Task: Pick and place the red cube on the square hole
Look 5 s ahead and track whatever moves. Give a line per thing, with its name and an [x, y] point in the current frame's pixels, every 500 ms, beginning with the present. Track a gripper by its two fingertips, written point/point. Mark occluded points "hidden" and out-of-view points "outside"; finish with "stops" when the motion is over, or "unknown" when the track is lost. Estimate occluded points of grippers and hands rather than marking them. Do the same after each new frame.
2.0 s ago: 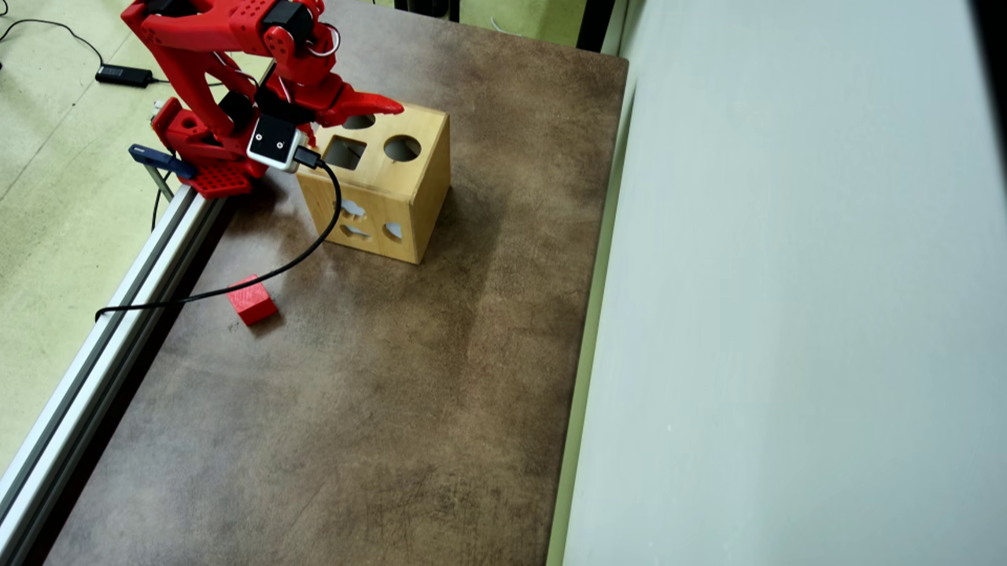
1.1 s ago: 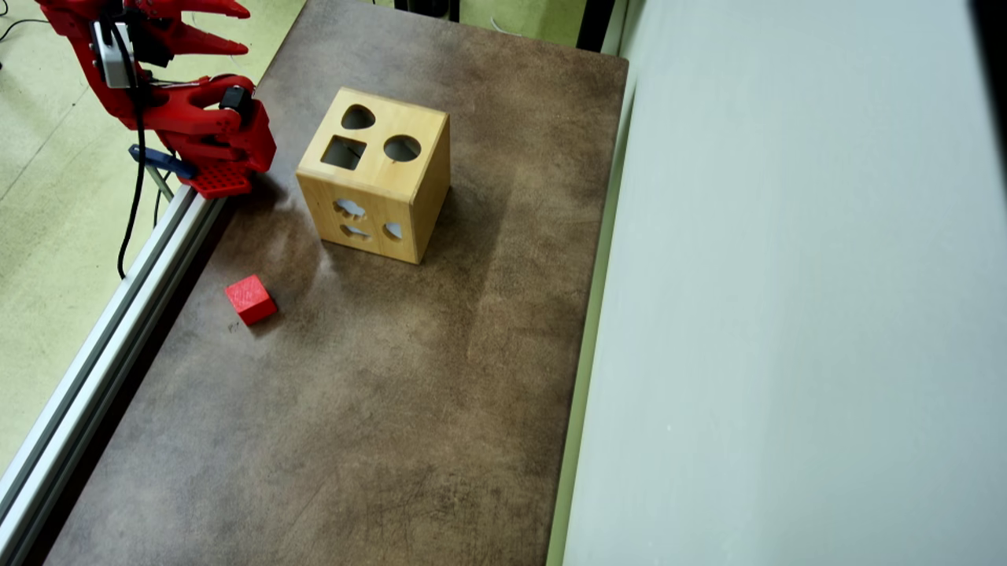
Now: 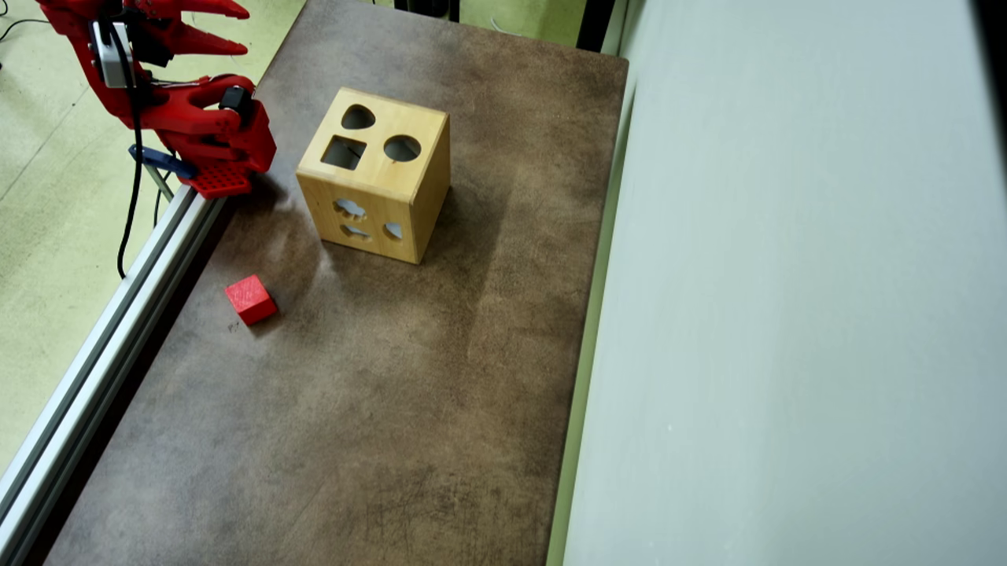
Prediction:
gripper: [255, 56]/[257, 37] [266, 68]/[271, 56] [243, 186]/[257, 196] [218, 197]/[238, 211] [210, 212]/[227, 229] [210, 212]/[235, 237] [207, 208]/[263, 262] [207, 238]/[260, 288] [220, 230]/[275, 283] [230, 256]/[277, 313] [226, 262]/[269, 321]

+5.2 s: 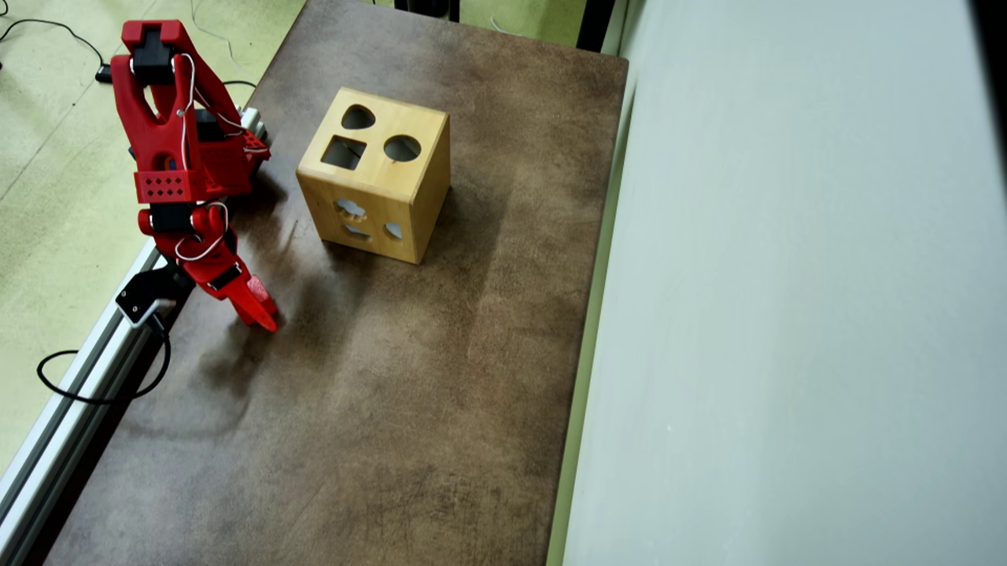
gripper: [226, 279]/[266, 336] [230, 284]/[272, 340] [230, 284]/[272, 340] [237, 293]/[269, 354] [238, 303]/[267, 357] [246, 306]/[266, 336] [251, 305]/[273, 333] [251, 305]/[273, 333] [250, 305]/[273, 333] [249, 298]/[272, 326] [249, 299]/[261, 314]

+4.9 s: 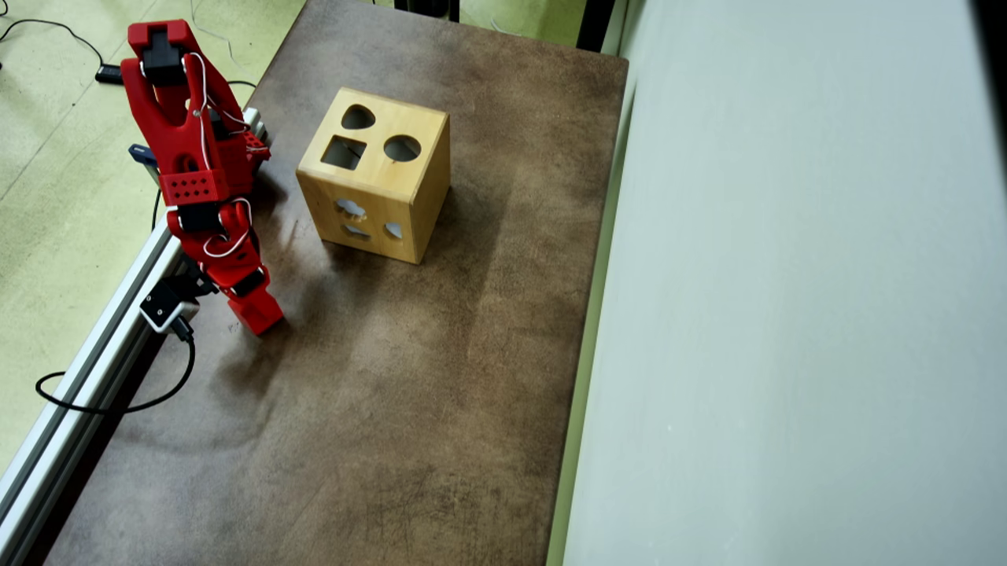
red cube: [256, 311] [249, 316] [277, 246] [306, 176] [335, 105] [341, 117] [348, 129] [344, 139] stops
gripper: [249, 299]/[261, 314] [243, 305]/[255, 319] [211, 292]/[220, 298] [278, 175]/[286, 173] [329, 109]/[348, 105] [343, 114]/[362, 117] [334, 124]/[355, 130] [328, 141]/[347, 151] stops

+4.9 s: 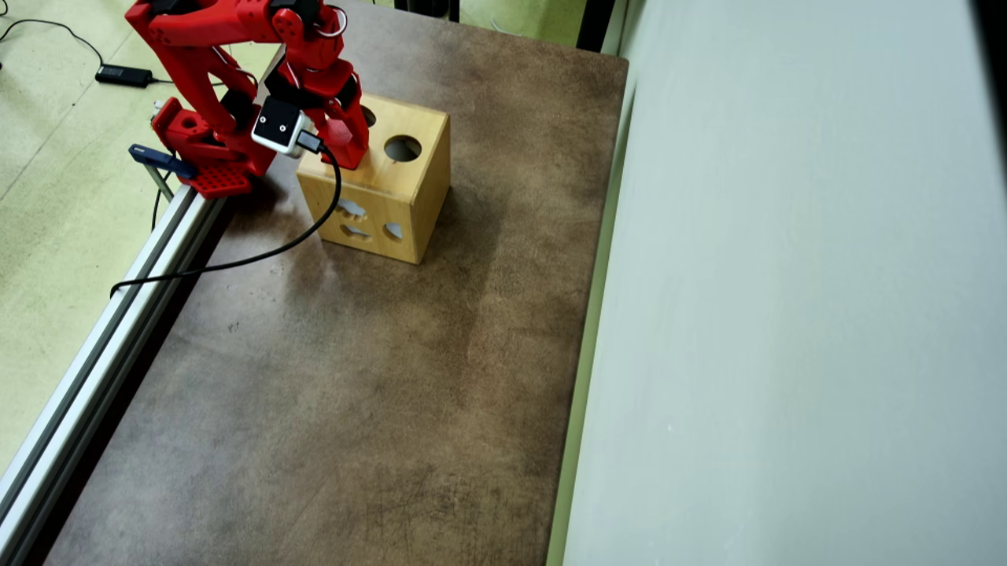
gripper: [332, 141]/[352, 150] [333, 144]/[353, 154] [330, 143]/[351, 153] [322, 142]/[343, 151] [322, 142]/[343, 151] [322, 142]/[343, 151] [322, 142]/[343, 151] [322, 142]/[343, 151] [322, 142]/[344, 151] [310, 122]/[408, 160] [308, 117]/[407, 150]

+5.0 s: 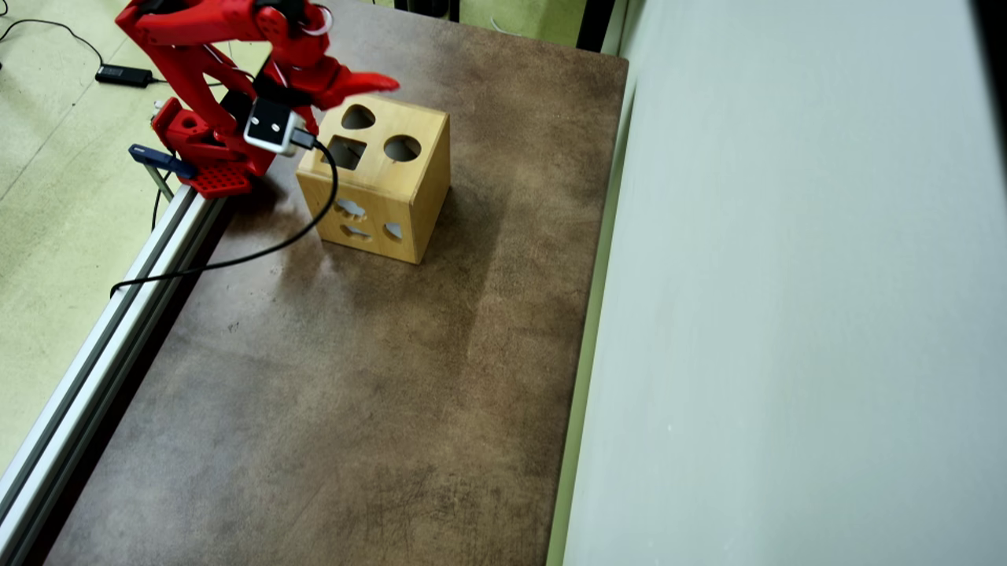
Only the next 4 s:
gripper: [308, 117]/[407, 150] [257, 67]/[308, 22] [225, 51]/outside [225, 51]/outside [225, 51]/outside [225, 51]/outside [225, 51]/outside [225, 51]/outside [236, 54]/outside

